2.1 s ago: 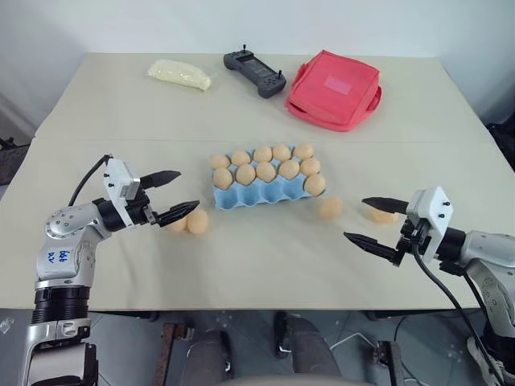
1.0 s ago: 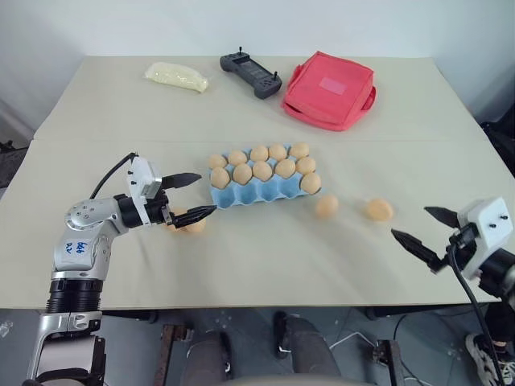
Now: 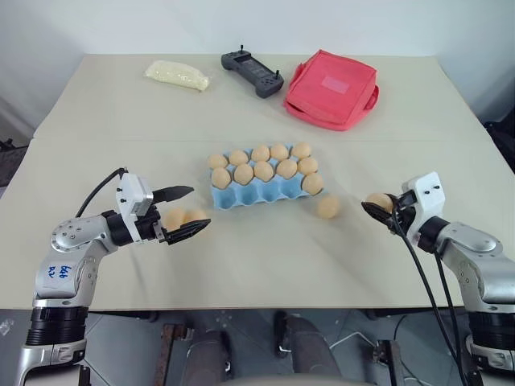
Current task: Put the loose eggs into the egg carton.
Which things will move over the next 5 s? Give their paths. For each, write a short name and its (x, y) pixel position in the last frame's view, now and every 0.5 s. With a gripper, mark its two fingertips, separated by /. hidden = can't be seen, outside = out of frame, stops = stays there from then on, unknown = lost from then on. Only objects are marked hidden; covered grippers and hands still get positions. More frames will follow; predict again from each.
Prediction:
brown egg: (379, 204) (335, 187) (294, 181) (291, 187) (291, 187) (291, 187) (291, 187) (291, 187) hidden (286, 187) hidden
brown egg: (329, 207) (329, 207) (329, 207) (329, 207) (329, 207) (330, 206) (333, 202) (316, 189) (253, 181) (243, 195) (240, 195)
left gripper: (194, 189)/(212, 220) (194, 185)/(211, 216) (194, 182)/(212, 213) (196, 181)/(215, 212) (199, 180)/(216, 211) (197, 182)/(215, 212) (194, 185)/(213, 215) (191, 186)/(211, 216) (186, 188)/(208, 217) (181, 189)/(203, 217) (179, 188)/(203, 216)
right gripper: (384, 194)/(361, 203) (338, 175)/(318, 188) (299, 163)/(280, 180) (334, 178)/(312, 203) (371, 208)/(349, 234) (354, 197)/(332, 220) (346, 194)/(323, 210) (325, 182)/(303, 199) (263, 171)/(244, 189) (255, 173)/(239, 199) (246, 178)/(231, 206)

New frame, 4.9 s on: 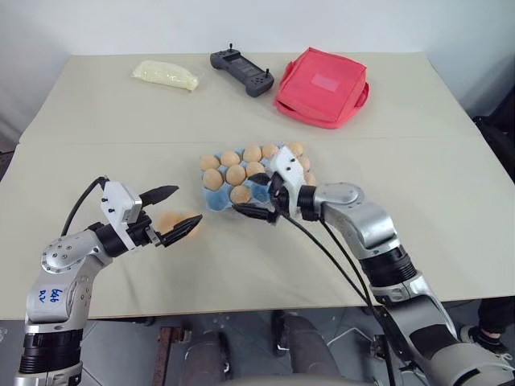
brown egg: (240, 195) (240, 195) (246, 191) (252, 187) (258, 187) (262, 195) (262, 195) (262, 195) (262, 195) (263, 194) (266, 194)
left gripper: (179, 187)/(203, 216) (179, 190)/(202, 218) (180, 187)/(203, 216) (180, 185)/(205, 214) (182, 184)/(206, 213) (155, 193)/(185, 215) (123, 206)/(160, 220) (132, 222)/(170, 233) (134, 211)/(173, 220) (138, 205)/(174, 212) (143, 207)/(177, 213)
right gripper: (247, 178)/(232, 206) (243, 179)/(228, 208) (249, 176)/(236, 200) (255, 174)/(244, 192) (257, 173)/(249, 189) (270, 178)/(263, 212) (285, 191)/(287, 231) (284, 199)/(288, 238) (283, 202)/(287, 241) (283, 200)/(285, 238) (283, 198)/(284, 236)

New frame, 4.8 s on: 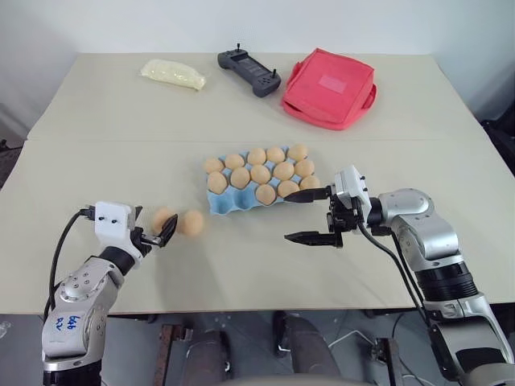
brown egg: (164, 220) (161, 217) (159, 214) (179, 178) (235, 173) (247, 197) stops
brown egg: (192, 223) (192, 223) (192, 223) (192, 223) (192, 223) (192, 223) (192, 223) (192, 223) (192, 223) (192, 222) (190, 190)
left gripper: (142, 207)/(177, 214) (144, 206)/(176, 212) (146, 206)/(175, 210) (169, 168)/(197, 177) (228, 162)/(252, 179) (245, 165)/(262, 189) (177, 159)/(204, 182) (145, 202)/(176, 224) (159, 205)/(190, 225) (180, 202)/(206, 221) (182, 182)/(205, 195)
right gripper: (283, 199)/(284, 236) (283, 197)/(283, 235) (283, 196)/(282, 233) (290, 197)/(287, 234) (296, 198)/(292, 234) (302, 199)/(296, 234) (304, 195)/(298, 232) (301, 192)/(297, 229) stops

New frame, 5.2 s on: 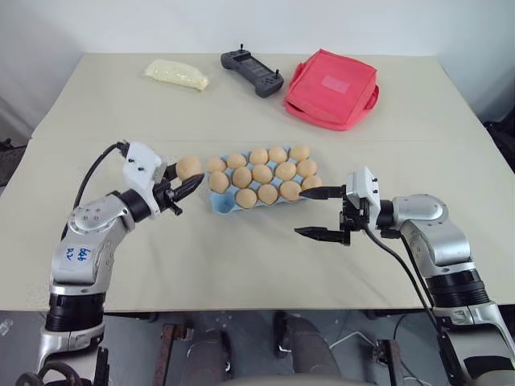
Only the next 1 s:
brown egg: (189, 168) (221, 178) (221, 201)
left gripper: (180, 163)/(204, 174) (214, 171)/(235, 186) (208, 160)/(231, 186)
right gripper: (299, 194)/(294, 230) (301, 192)/(295, 228) (315, 183)/(307, 217)

